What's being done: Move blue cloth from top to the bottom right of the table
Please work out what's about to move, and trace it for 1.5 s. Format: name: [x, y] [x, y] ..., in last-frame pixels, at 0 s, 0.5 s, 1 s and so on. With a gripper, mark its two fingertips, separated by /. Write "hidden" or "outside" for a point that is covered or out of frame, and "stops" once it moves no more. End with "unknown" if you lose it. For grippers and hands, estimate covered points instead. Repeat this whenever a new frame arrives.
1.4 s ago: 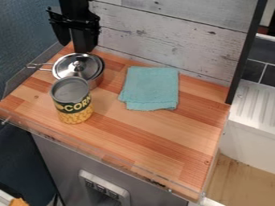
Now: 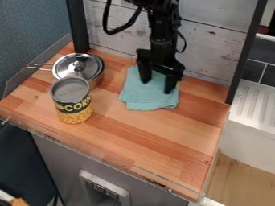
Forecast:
blue cloth: [151, 88] [149, 103] [155, 135] [171, 140]
black robot gripper: [145, 83]/[167, 93] [144, 96]/[166, 108] [150, 125]/[174, 141] [167, 129]/[190, 148]

